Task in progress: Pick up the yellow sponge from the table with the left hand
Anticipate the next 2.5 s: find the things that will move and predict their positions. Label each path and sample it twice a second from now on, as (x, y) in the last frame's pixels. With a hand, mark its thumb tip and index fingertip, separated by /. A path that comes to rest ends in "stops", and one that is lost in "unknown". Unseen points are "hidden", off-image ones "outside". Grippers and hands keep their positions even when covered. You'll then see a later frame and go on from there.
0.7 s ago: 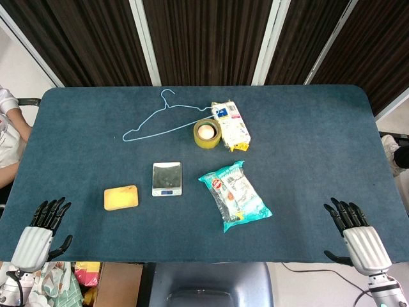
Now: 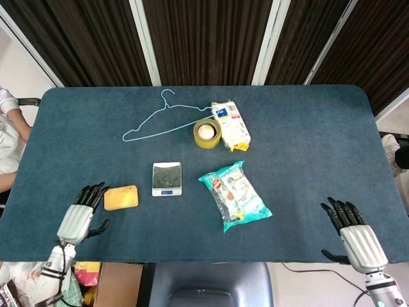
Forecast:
yellow sponge: (121, 198) (121, 198) (126, 197) (146, 184) (167, 175) (168, 171)
left robot hand: (108, 221)/(108, 187) (132, 213)/(133, 183) (135, 205)/(134, 182) (155, 192)/(154, 170) (175, 182)/(173, 158) (175, 178)/(173, 148)
right robot hand: (322, 250)/(321, 204) (323, 250)/(324, 203) (325, 250)/(326, 203) (325, 250)/(326, 203) (329, 250)/(331, 202) (332, 251)/(334, 203)

